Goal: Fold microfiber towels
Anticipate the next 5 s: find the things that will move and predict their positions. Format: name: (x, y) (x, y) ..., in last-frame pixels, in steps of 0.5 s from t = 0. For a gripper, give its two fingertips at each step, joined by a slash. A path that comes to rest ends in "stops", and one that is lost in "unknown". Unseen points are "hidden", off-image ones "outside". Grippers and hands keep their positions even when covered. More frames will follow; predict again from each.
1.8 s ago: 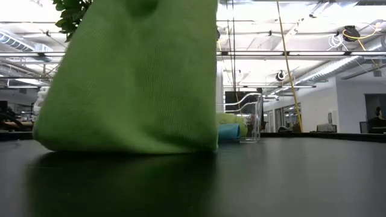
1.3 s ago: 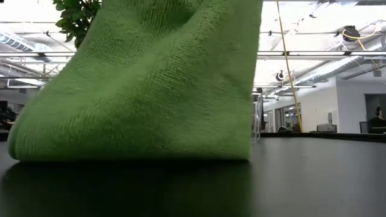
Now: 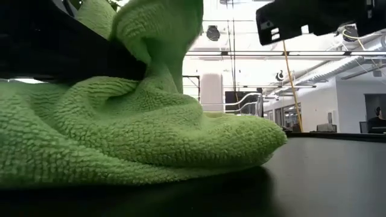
green microfiber towel: (131, 121) (136, 112) (134, 107) (133, 107) (133, 107) (133, 104) (129, 106) (130, 112) (139, 122) (143, 129) (139, 132)
left gripper: (145, 74)/(144, 69) (186, 47)/(183, 43) (192, 14)/(190, 11) (188, 16)/(187, 12) (185, 17)/(184, 13) (188, 10)/(186, 7) (168, 7)/(166, 4) (152, 30)/(150, 26) (146, 86)/(144, 82) (134, 115)/(132, 112) (117, 119)/(115, 116)
right gripper: outside (283, 51)/(265, 45) (232, 81)/(216, 71) (226, 68)/(212, 63) (221, 55)/(208, 55) (219, 53)/(209, 51) (207, 61)/(201, 57) (213, 54)/(209, 49) (210, 61)/(207, 57) (200, 79)/(198, 75) (193, 90)/(191, 87)

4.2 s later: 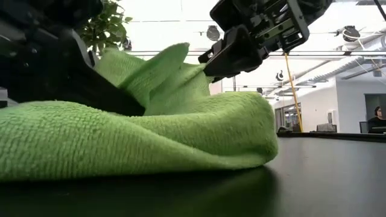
green microfiber towel: (145, 128) (141, 130) (138, 133) (138, 136) (127, 135) (127, 137) (126, 140) (124, 139) (124, 134) (122, 140) (122, 140)
left gripper: (144, 112)/(142, 109) (127, 116)/(125, 113) (110, 121)/(109, 118) (101, 122)/(100, 112) (96, 79)/(99, 74) (94, 68)/(96, 64) (89, 50)/(91, 45) (94, 46)/(95, 41) (92, 51)/(93, 46) (78, 53)/(80, 48) (120, 60)/(122, 55)
right gripper: (204, 72)/(201, 68) (197, 83)/(195, 80) (190, 95)/(189, 92) (181, 101)/(179, 98) (182, 101)/(180, 98) (192, 110)/(188, 107) (199, 116)/(189, 113) (187, 114)/(182, 111) (155, 72)/(154, 66) (141, 85)/(139, 82) (157, 99)/(154, 95)

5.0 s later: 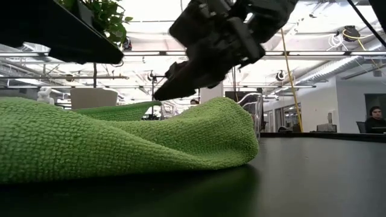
green microfiber towel: (122, 140) (122, 140) (122, 140) (121, 143) (116, 144) (115, 144) (115, 144) (107, 142) (107, 142) (110, 143) (125, 143)
left gripper: (120, 60)/(122, 55) (141, 78)/(142, 74) (161, 96)/(162, 93) (116, 125)/(118, 122) (102, 125)/(104, 123) (112, 98)/(115, 94) (63, 131)/(66, 129) (47, 133)/(51, 130) (86, 110)/(90, 107) (109, 136)/(111, 134) (136, 136)/(138, 134)
right gripper: (157, 99)/(154, 95) (202, 84)/(195, 78) (247, 69)/(235, 61) (256, 67)/(243, 58) (257, 72)/(244, 65) (259, 75)/(244, 68) (259, 90)/(247, 86) (255, 96)/(244, 92) (259, 96)/(239, 96) (258, 136)/(215, 118) (245, 134)/(212, 98)

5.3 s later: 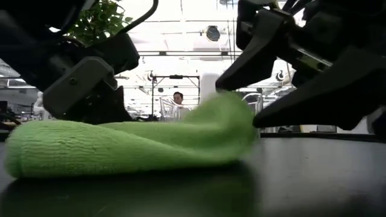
green microfiber towel: (134, 143) (154, 143) (162, 141) (174, 121) (174, 107) (170, 115) (162, 116) (173, 118) (185, 121) (190, 121) (190, 121)
left gripper: (145, 137)/(147, 134) (162, 136)/(164, 133) (169, 135)/(171, 133) (168, 136)/(171, 134) (163, 137)/(165, 135) (162, 139)/(164, 136) (138, 139)/(142, 136) (155, 141)/(158, 137) (173, 143)/(174, 139) (183, 143)/(184, 139) (188, 143)/(189, 139)
right gripper: (255, 122)/(218, 85) (248, 138)/(211, 101) (220, 146)/(203, 121) (212, 99)/(208, 88) (210, 63)/(207, 58) (203, 99)/(200, 96) (205, 101)/(201, 98) (193, 82)/(190, 79) (182, 62)/(178, 59) (183, 62)/(179, 59) (191, 75)/(187, 71)

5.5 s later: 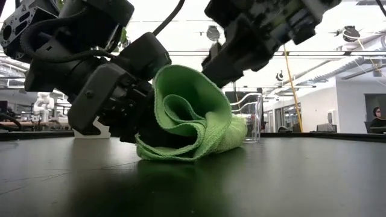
green microfiber towel: (191, 121) (184, 113) (179, 121) (173, 130) (172, 136) (179, 138) (186, 140) (185, 139) (184, 138) (183, 139) (198, 138)
left gripper: (193, 143)/(194, 139) (179, 101)/(179, 96) (147, 103)/(148, 98) (147, 90)/(148, 86) (155, 88)/(157, 85) (164, 114)/(166, 110) (173, 139)/(174, 135) (174, 111)/(177, 108) (182, 122)/(184, 119) (187, 126)/(189, 123) (198, 131)/(200, 128)
right gripper: (200, 89)/(196, 83) (206, 92)/(201, 86) (202, 91)/(198, 84) (202, 112)/(196, 106) (205, 118)/(199, 113) (214, 94)/(208, 89) (222, 69)/(218, 64) (239, 67)/(234, 79) (236, 77)/(237, 95) (241, 106)/(248, 123) (230, 106)/(239, 122)

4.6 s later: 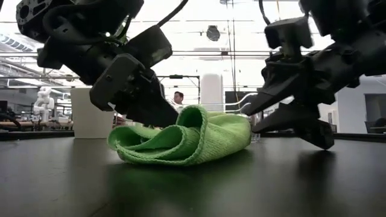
green microfiber towel: (183, 139) (202, 138) (202, 138) (201, 138) (202, 139) (204, 139) (207, 135) (212, 129) (216, 122) (210, 102) (198, 74)
left gripper: (188, 127)/(190, 124) (200, 132)/(202, 130) (199, 133)/(201, 130) (199, 133)/(200, 130) (200, 133)/(202, 130) (201, 133)/(203, 130) (200, 118)/(202, 115) (199, 94)/(201, 91) (198, 70)/(201, 66) (179, 62)/(181, 58) (160, 67)/(163, 63)
right gripper: (242, 112)/(251, 130) (227, 105)/(236, 121) (232, 101)/(241, 123) (248, 90)/(255, 129) (255, 91)/(266, 135) (243, 103)/(260, 141) (229, 99)/(246, 128) (220, 84)/(231, 103) (212, 68)/(216, 77) (207, 54)/(209, 59) (206, 40)/(208, 45)

